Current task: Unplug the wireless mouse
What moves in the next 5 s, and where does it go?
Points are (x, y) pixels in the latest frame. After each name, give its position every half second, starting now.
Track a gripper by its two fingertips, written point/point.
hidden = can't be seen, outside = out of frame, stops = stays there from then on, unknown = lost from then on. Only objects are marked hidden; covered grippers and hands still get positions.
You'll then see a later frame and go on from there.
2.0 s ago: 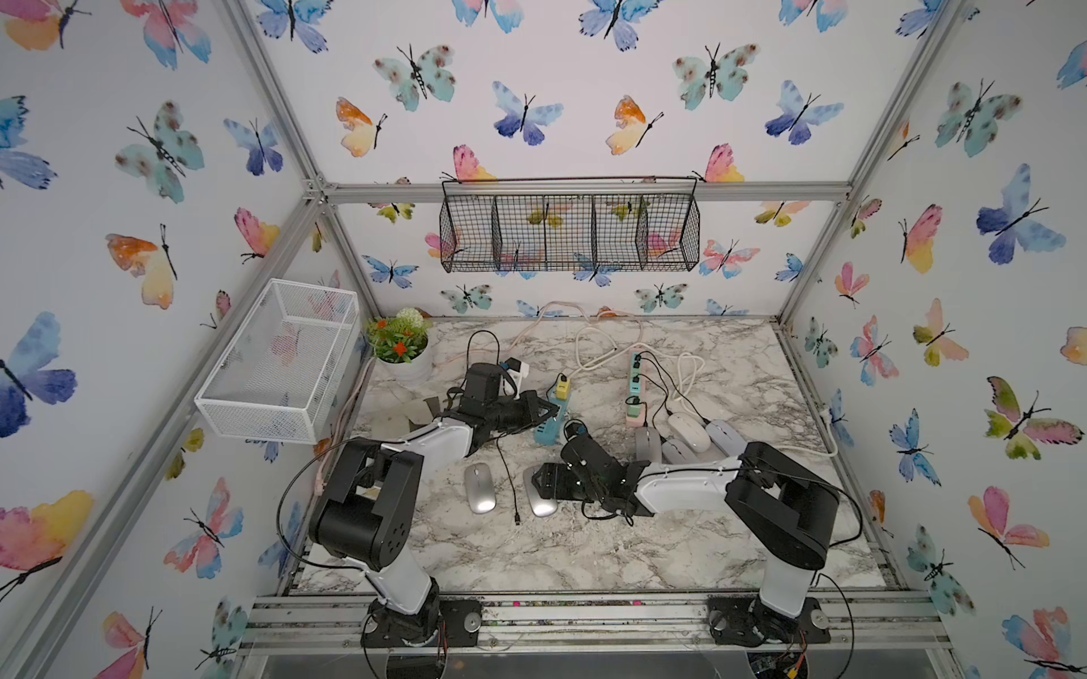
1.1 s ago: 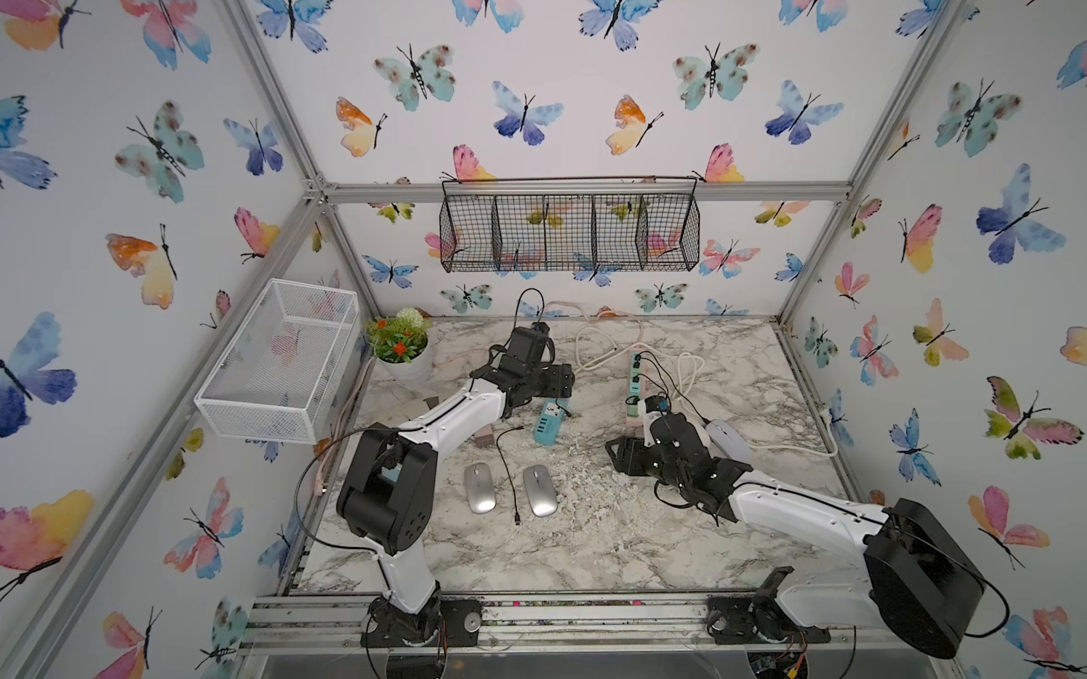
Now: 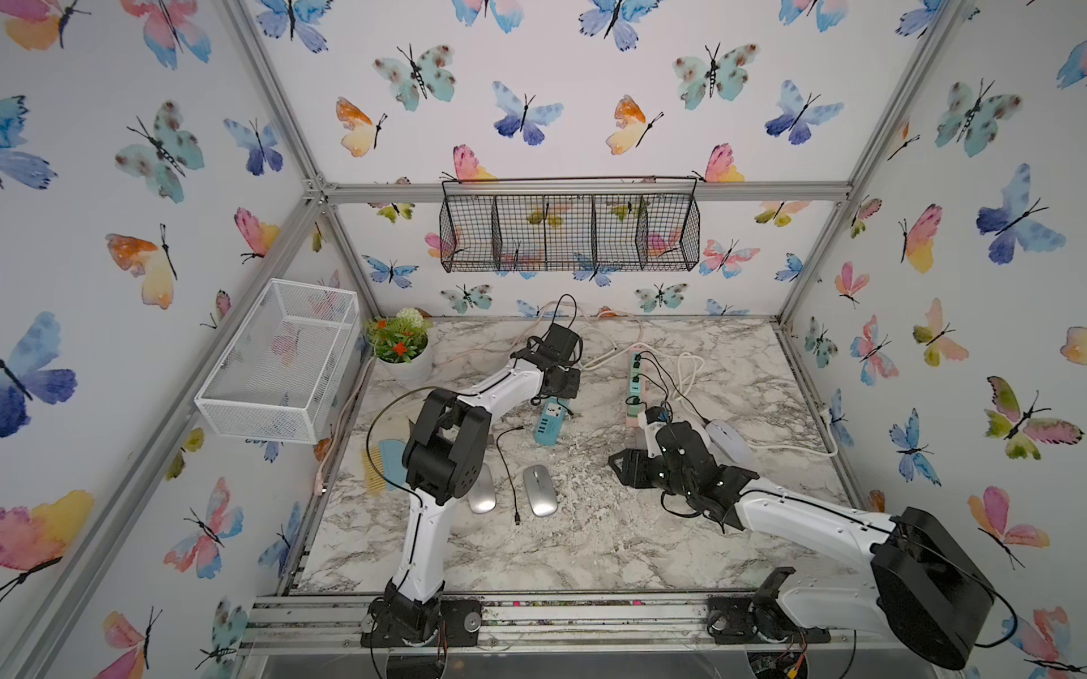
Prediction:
yellow USB charger: hidden hidden (566, 390) (572, 403) (575, 408) (572, 410) (574, 413) (580, 419) stops
short black USB cable: (564, 406) (560, 396) (560, 401) (560, 420) (562, 423) (562, 423) (562, 424) (562, 424) (562, 426) stops
robot's left gripper: (559, 385)/(569, 386) (562, 372)/(572, 373) (561, 376)/(570, 377) (566, 396)/(574, 398) (569, 401)/(576, 402) (570, 399)/(577, 401) (570, 402)/(577, 403) (546, 390)/(574, 396) (553, 395)/(573, 403) (564, 404)/(576, 409) (567, 406)/(578, 410)
robot's right gripper: (611, 459)/(630, 459) (589, 437)/(605, 440) (601, 417)/(628, 411) (607, 415)/(633, 389) (581, 425)/(600, 390) (566, 421)/(578, 395) (563, 412)/(574, 393) (574, 425)/(585, 406) stops

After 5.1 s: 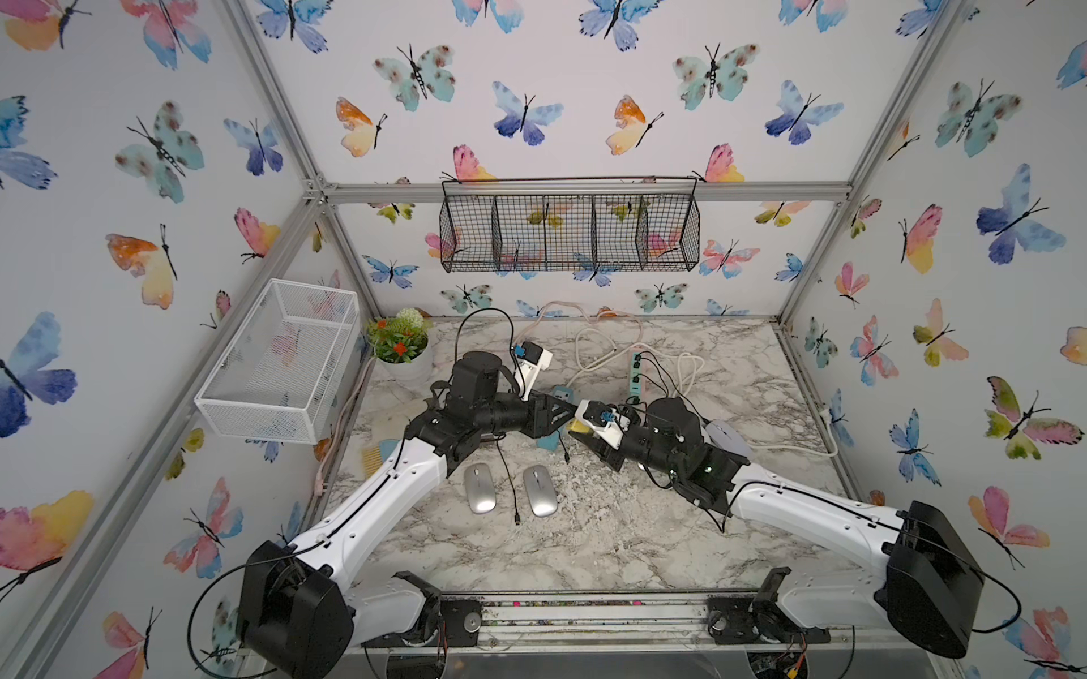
yellow USB charger: (579, 426) (579, 427) (579, 428) (583, 436) (567, 443) hidden hidden hidden (535, 443) stops
short black USB cable: (562, 435) (563, 436) (563, 438) (539, 432) (495, 431) (471, 439) (467, 441) (467, 441) (479, 440) (506, 438) (539, 439)
robot's left gripper: (568, 407)/(579, 411) (568, 408)/(579, 412) (572, 410)/(576, 412) (543, 393)/(547, 394) (492, 401)/(497, 401) (464, 413)/(469, 411) (460, 412)/(464, 411) (460, 412)/(464, 410) (464, 411)/(467, 410) (530, 411)/(533, 410) (552, 404)/(556, 404)
robot's right gripper: (572, 432)/(582, 413) (572, 432)/(582, 412) (572, 432)/(582, 413) (584, 442)/(594, 424) (559, 456)/(571, 443) (521, 446)/(532, 435) (528, 451)/(539, 440) (524, 444)/(536, 433) (529, 454)/(547, 438) (546, 448)/(559, 422) (541, 445)/(547, 427)

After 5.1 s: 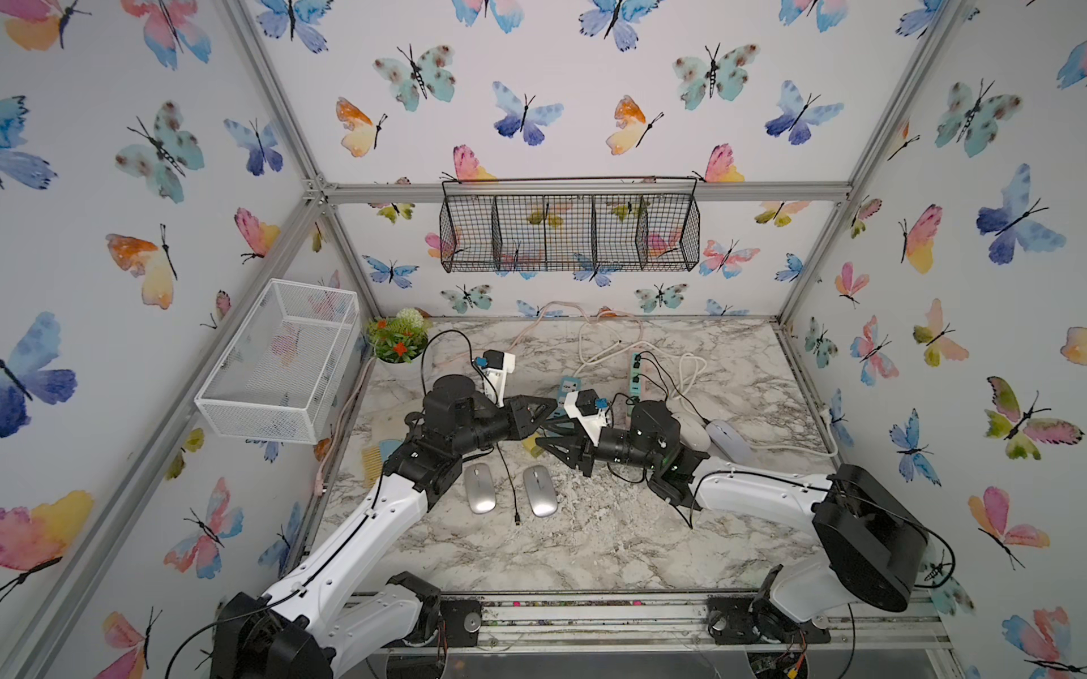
short black USB cable: (545, 440) (551, 447) (562, 461) (564, 477) stops
robot's left gripper: (552, 404)/(556, 404) (551, 404)/(555, 403) (496, 401)/(533, 392) (475, 408)/(517, 396) (464, 414)/(508, 404) (483, 420)/(524, 412) (556, 437)/(598, 443) (612, 450)/(655, 459) (626, 451)/(666, 459) (628, 449)/(663, 458) (632, 445)/(657, 451)
robot's right gripper: (539, 443)/(543, 427) (540, 434)/(540, 433) (561, 453)/(561, 453) (557, 467)/(558, 467) (555, 478)/(564, 474) (569, 459)/(601, 446) (638, 440)/(673, 443) (683, 431)/(711, 444) (692, 431)/(718, 444) (696, 436)/(722, 449) (698, 441)/(724, 454)

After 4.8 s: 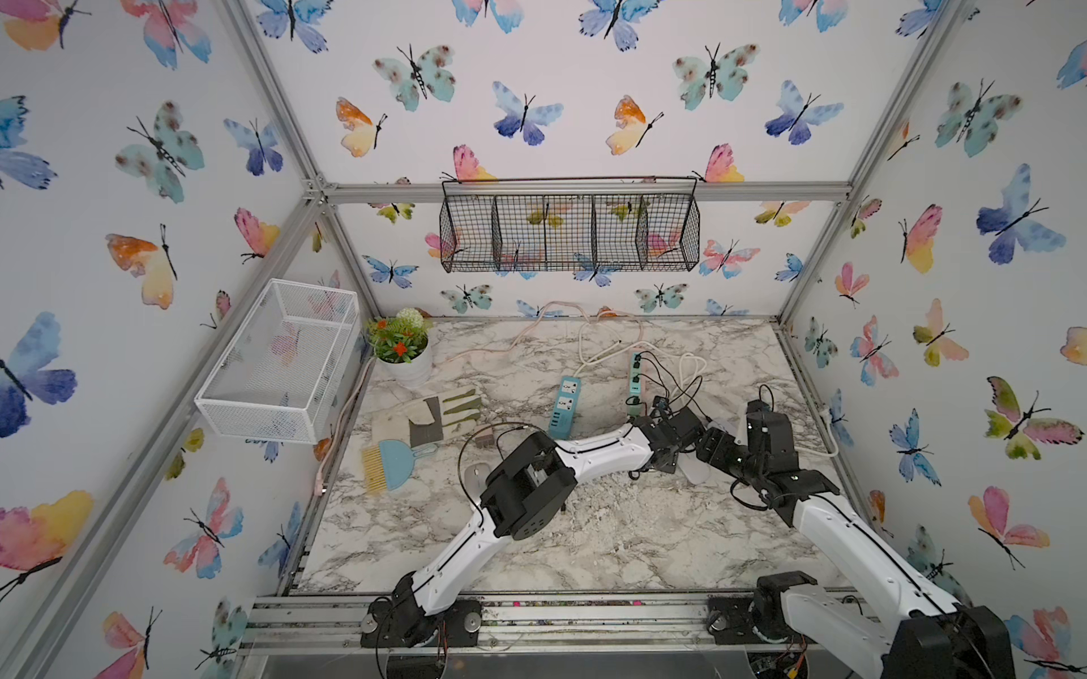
robot's left gripper: (629, 445)/(660, 453) (629, 450)/(653, 456) (628, 446)/(652, 455) (615, 453)/(636, 461) (616, 459)/(636, 467) (618, 461)/(638, 470) (616, 464)/(636, 473) (610, 460)/(631, 469) (605, 471)/(626, 479) (605, 496)/(626, 507) (601, 489)/(625, 494)
robot's right gripper: (698, 437)/(724, 450) (698, 441)/(724, 454) (685, 435)/(709, 445) (673, 419)/(691, 425) (653, 425)/(658, 432) (637, 417)/(640, 423) (635, 419)/(635, 419) (629, 413)/(629, 413) (626, 424)/(626, 425) (648, 390)/(648, 390) (646, 399)/(647, 399)

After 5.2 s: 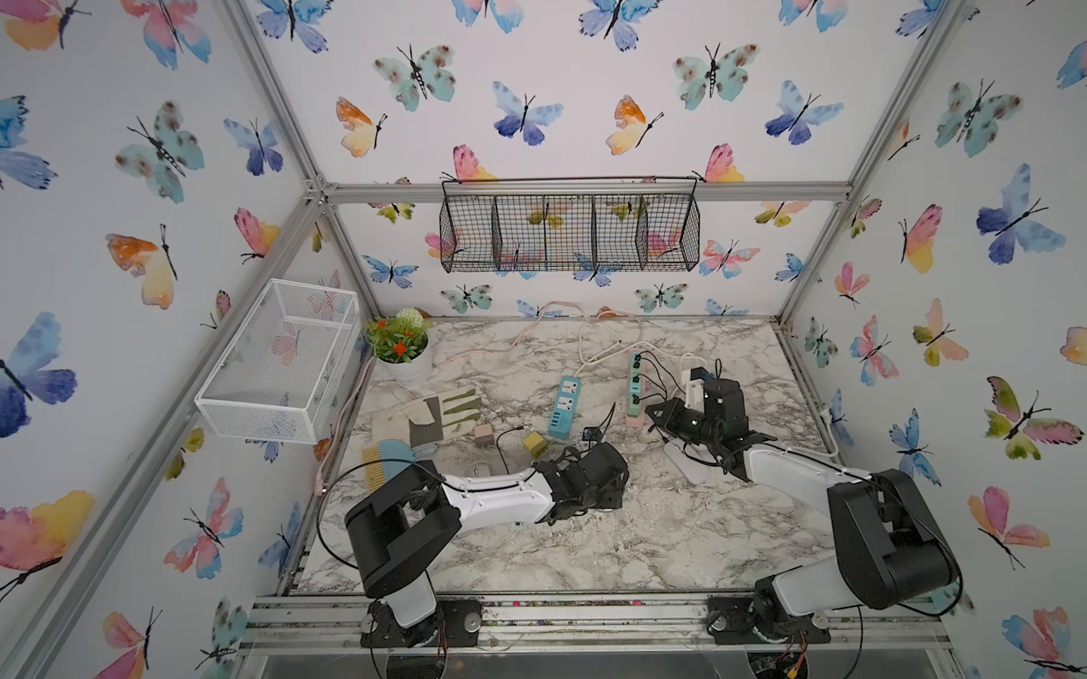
short black USB cable: (639, 419) (639, 419) (639, 419) (623, 421) hidden (620, 423) (620, 423) (620, 423) (621, 424) (618, 425) (612, 425)
robot's left gripper: (596, 488)/(621, 489) (586, 489)/(610, 487) (577, 490)/(616, 487) (571, 460)/(613, 460) (604, 416)/(643, 421) (607, 402)/(642, 405) (616, 396)/(643, 399) (626, 398)/(638, 400) (625, 398)/(635, 400) (615, 400)/(625, 400) (612, 402)/(621, 401)
robot's right gripper: (649, 408)/(649, 408) (650, 414)/(650, 414) (650, 420)/(650, 420) (650, 435)/(658, 437) (683, 413)/(695, 416) (698, 425)/(711, 428) (698, 434)/(709, 437) (694, 440)/(705, 443) (659, 431)/(664, 433) (640, 416)/(648, 421) (630, 412)/(639, 420)

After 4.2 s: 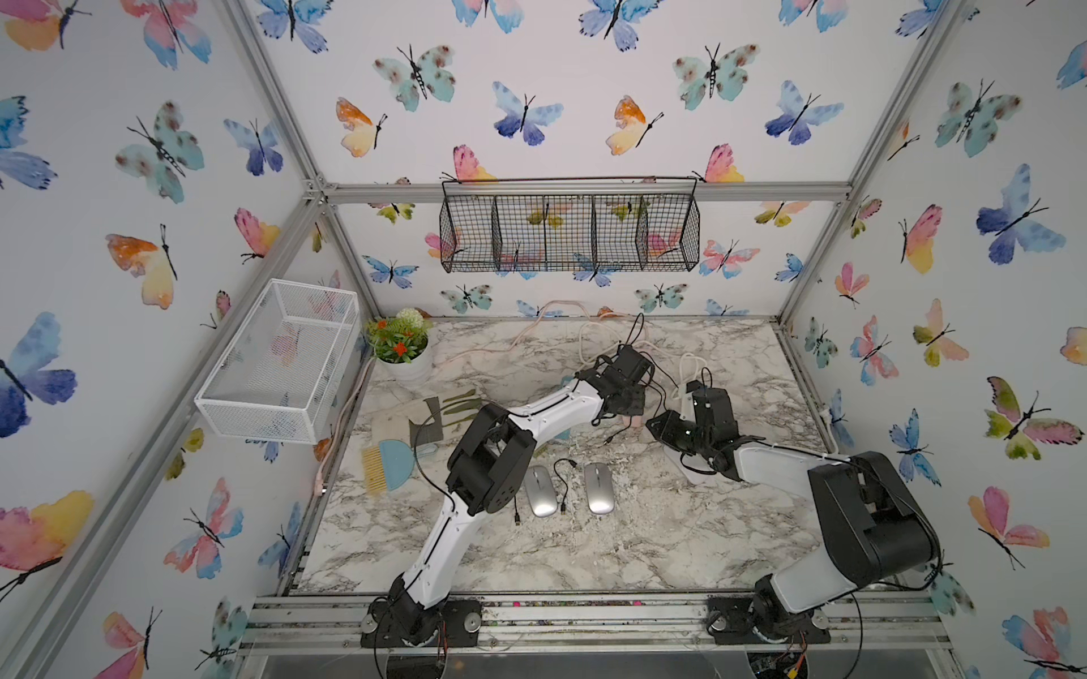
short black USB cable: (622, 424) (616, 425) (610, 426) (606, 426) (605, 426) stops
robot's right gripper: (648, 421)/(654, 424) (636, 414)/(645, 420) (627, 411)/(637, 419) stops

